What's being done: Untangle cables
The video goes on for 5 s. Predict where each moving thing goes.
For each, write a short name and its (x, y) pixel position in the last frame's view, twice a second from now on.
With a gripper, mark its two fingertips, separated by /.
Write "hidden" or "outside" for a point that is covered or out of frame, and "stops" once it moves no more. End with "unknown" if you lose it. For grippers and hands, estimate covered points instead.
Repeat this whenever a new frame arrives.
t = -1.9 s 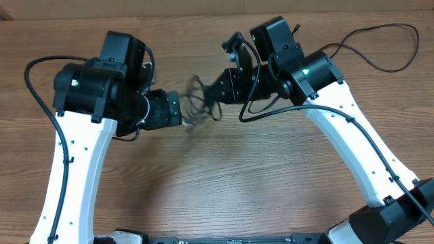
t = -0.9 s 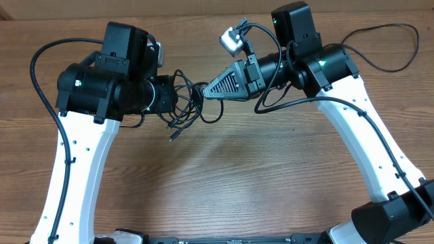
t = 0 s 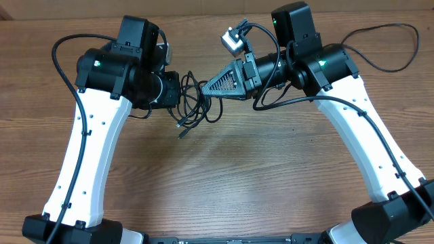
thin black USB cable: (191, 104) (192, 106) (193, 108) (191, 105) (191, 102) (184, 99) (175, 99) (172, 100) (185, 110) (208, 126) (212, 128)
black USB cable: (198, 104) (199, 106) (199, 107) (198, 105) (197, 102) (194, 99) (196, 99) (198, 99) (208, 108) (227, 124) (230, 126)
robot's left gripper: (170, 99)/(177, 98) (176, 101)/(176, 101) (181, 114)/(195, 114) (174, 107)/(189, 107) (176, 102)/(186, 102) (177, 105)/(177, 105) (167, 92)/(167, 92) (167, 94)/(168, 94) (163, 93)/(163, 93) (161, 93)/(161, 92) (171, 110)/(185, 109)
robot's right gripper: (206, 93)/(206, 93) (207, 95)/(207, 95) (207, 94)/(207, 94) (207, 94)/(207, 94) (207, 94)/(207, 94) (209, 94)/(209, 94) (244, 96)/(244, 96) (253, 91)/(258, 92) (265, 96)/(271, 100) (244, 87)/(277, 99) (240, 86)/(273, 96)

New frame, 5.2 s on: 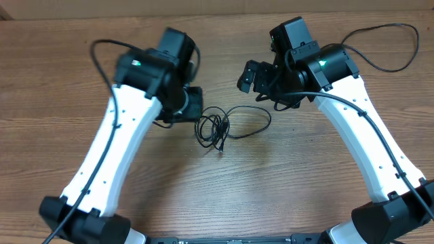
thin black USB cable: (212, 128) (212, 128) (212, 128) (212, 128) (212, 128) (212, 128) (205, 123) (198, 114) (225, 107) (231, 94) (213, 102)
black USB cable: (230, 126) (230, 126) (230, 126) (230, 126) (230, 126) (230, 126) (223, 121) (202, 108) (239, 114) (245, 102) (231, 104)
robot's left gripper: (186, 118)/(199, 117) (204, 132)/(215, 132) (205, 139)/(215, 138) (205, 138)/(216, 136) (209, 139)/(214, 138) (214, 140)/(214, 140) (225, 107)/(225, 107) (211, 110)/(212, 110) (234, 104)/(234, 104) (249, 98)/(249, 98) (202, 103)/(202, 103)
robot's right gripper: (242, 86)/(275, 96) (272, 80)/(305, 95) (274, 93)/(306, 107) (274, 93)/(306, 107) (274, 94)/(307, 108) (274, 94)/(307, 108) (269, 97)/(302, 110) (261, 101)/(294, 112) (256, 103)/(289, 114) (256, 104)/(289, 115) (259, 114)/(291, 124)

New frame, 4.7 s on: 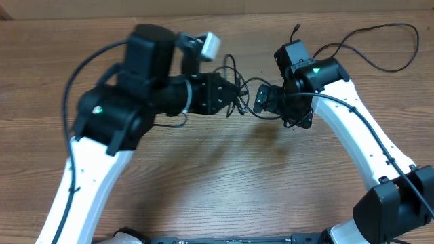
thin black USB cable: (233, 88) (201, 108) (183, 112) (190, 110) (198, 109) (203, 110) (208, 120) (227, 138) (227, 138) (201, 146) (205, 147)
black USB cable: (248, 98) (223, 106) (216, 108) (220, 125) (224, 142) (226, 156) (225, 159) (233, 159) (235, 161) (221, 165) (223, 165)
robot's left gripper: (238, 91)/(238, 91) (173, 114)/(173, 114) (139, 115)/(140, 115) (120, 119)/(120, 119) (152, 107)/(152, 107) (198, 94)/(199, 94) (212, 99)/(212, 99) (229, 103)/(229, 103) (218, 107)/(218, 107) (195, 103)/(195, 103) (195, 100)/(196, 100)
robot's right gripper: (257, 110)/(290, 121) (259, 113)/(292, 123) (259, 113)/(291, 123) (260, 112)/(293, 122) (260, 111)/(292, 121) (258, 111)/(290, 121) (237, 111)/(265, 119) (231, 111)/(258, 117) (256, 109)/(287, 122) (227, 117)/(252, 124) (207, 131)/(230, 132)

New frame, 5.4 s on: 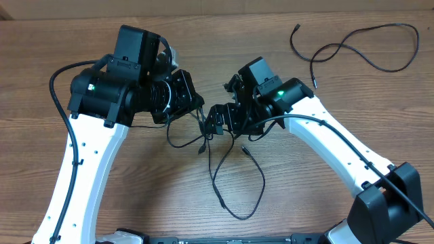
thin black USB cable: (207, 147) (199, 152) (196, 150) (199, 150) (208, 150) (219, 156) (227, 158) (227, 134) (230, 135) (227, 139) (227, 139)
black USB cable: (224, 165) (225, 165) (221, 168) (223, 168) (230, 166) (242, 165) (255, 164) (262, 152) stops
robot's left gripper: (202, 102)/(202, 102) (183, 116)/(184, 116) (182, 111)/(183, 111) (187, 109)/(187, 109) (207, 113)/(207, 113) (219, 120)/(219, 119) (224, 116)/(224, 116) (174, 112)/(174, 112) (112, 131)/(112, 131) (118, 127)/(118, 127) (168, 126)/(170, 125)
robot's right gripper: (206, 131)/(234, 130) (242, 121)/(275, 127) (212, 130)/(240, 128) (195, 145)/(221, 134) (224, 128)/(257, 127) (244, 121)/(278, 125) (252, 120)/(286, 125) (284, 112)/(317, 123) (263, 111)/(296, 120) (258, 112)/(290, 120) (249, 110)/(280, 118)

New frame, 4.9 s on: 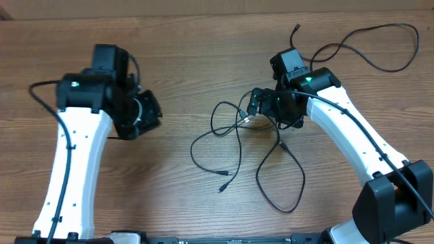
thin black USB cable: (227, 139) (227, 139) (227, 139) (227, 139) (227, 139) (228, 137) (231, 134) (233, 131) (235, 130) stops
black USB cable: (262, 153) (262, 153) (262, 153) (262, 153) (262, 153) (251, 131) (238, 104) (225, 77) (222, 82) (221, 95) (239, 108)
robot's left gripper: (161, 124)/(162, 124) (168, 134)/(188, 125) (165, 137)/(189, 127) stops
robot's right gripper: (250, 111)/(281, 119) (242, 111)/(269, 121) (234, 111)/(257, 124) (235, 115)/(255, 128) (233, 112)/(251, 125) (232, 115)/(242, 122) (235, 110)/(235, 110) (231, 65)/(231, 65) (238, 60)/(238, 60) (229, 75)/(229, 75) (269, 67)/(269, 67)

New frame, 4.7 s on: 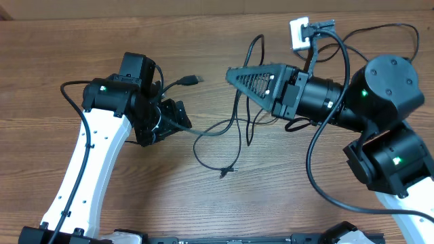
black USB cable: (220, 100) (252, 113) (284, 126) (302, 134) (301, 134) (301, 136) (301, 139) stops
robot's left gripper: (165, 137)/(190, 126) (165, 138)/(190, 127) (165, 138)/(190, 127) (165, 138)/(190, 127) (165, 138)/(190, 127) (165, 138)/(190, 127) (165, 138)/(190, 127) (165, 138)/(190, 126) (165, 138)/(190, 126) (174, 140)/(199, 131) (166, 156)/(197, 157)
robot's right gripper: (233, 74)/(233, 74) (297, 70)/(297, 70) (344, 90)/(344, 90) (330, 108)/(331, 109) (319, 109)/(339, 118) (281, 114)/(307, 121) (280, 105)/(307, 118) (291, 111)/(319, 128) (314, 126)/(345, 143) (322, 119)/(353, 139) (335, 113)/(367, 139)

